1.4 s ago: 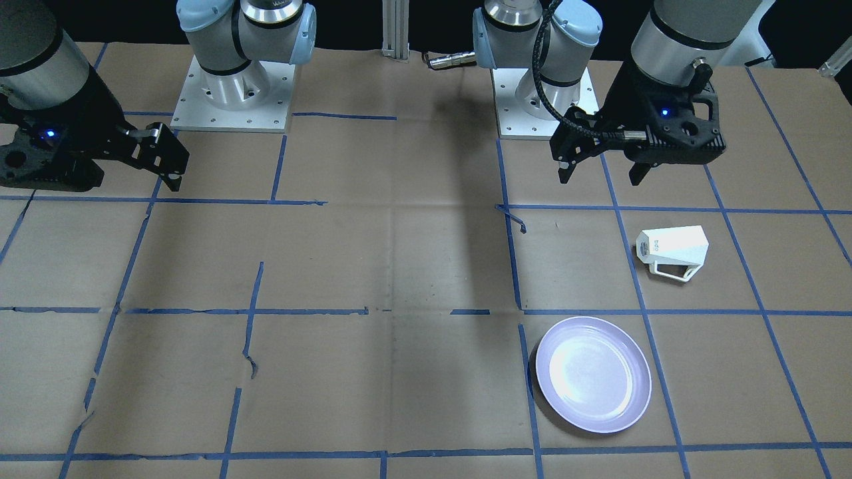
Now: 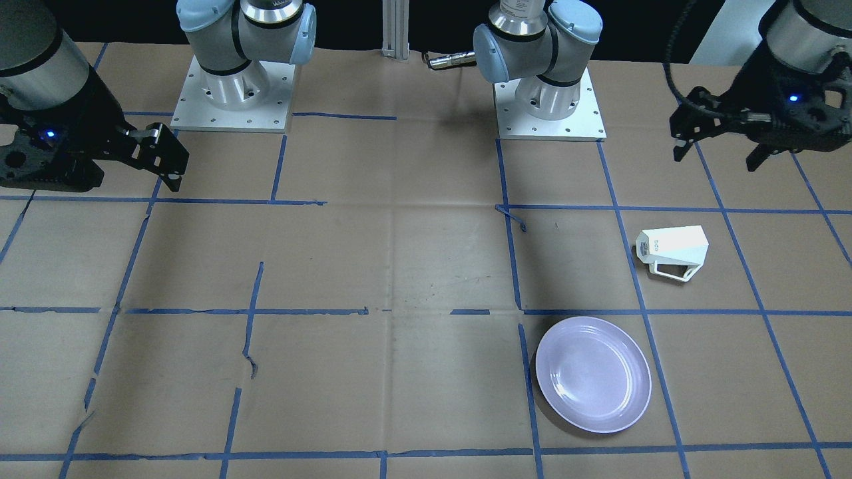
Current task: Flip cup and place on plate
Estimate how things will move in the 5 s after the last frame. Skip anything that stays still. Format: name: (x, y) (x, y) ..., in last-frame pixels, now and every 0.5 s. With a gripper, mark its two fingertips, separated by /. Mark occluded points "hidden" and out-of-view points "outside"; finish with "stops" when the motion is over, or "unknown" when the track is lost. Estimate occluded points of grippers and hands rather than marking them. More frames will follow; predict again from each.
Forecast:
white angular cup: (672, 249) (672, 249) (672, 249) (672, 249) (672, 249) (672, 249) (681, 249) (691, 247) (702, 241) (668, 270) (643, 301)
robot's left gripper: (742, 167)/(675, 158) (798, 169)/(743, 156) (795, 193)/(761, 177) (761, 236)/(740, 217) (725, 259)/(713, 239) (693, 252)/(688, 232) (681, 248)/(679, 239) (700, 237)/(700, 234) (704, 229)/(702, 226) (662, 249)/(657, 246) (624, 293)/(618, 291)

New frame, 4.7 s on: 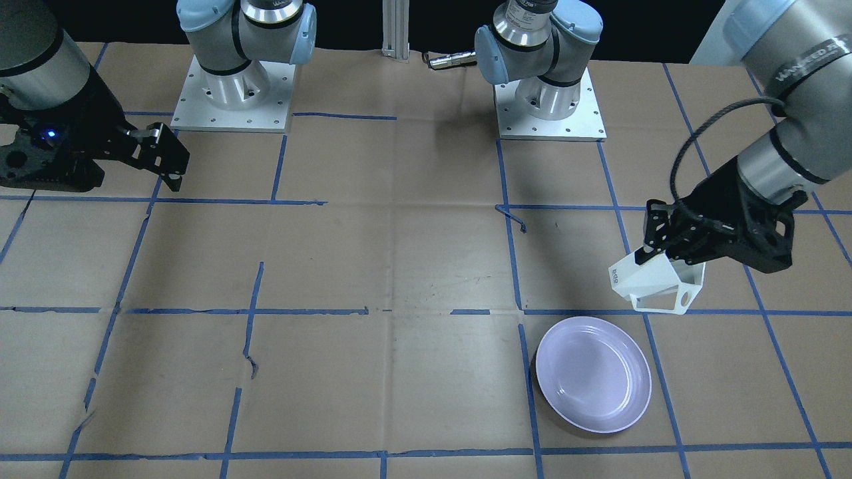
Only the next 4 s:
white angular cup: (656, 281) (636, 313) (615, 345) (605, 359) (608, 352) stops
robot's left gripper: (644, 263)/(639, 261) (616, 311)/(610, 309) (596, 337)/(590, 335) (591, 345)/(583, 342) (598, 347)/(580, 341) (616, 325)/(569, 317) (613, 243)/(554, 240) (612, 177)/(548, 173) (614, 168)/(550, 164)

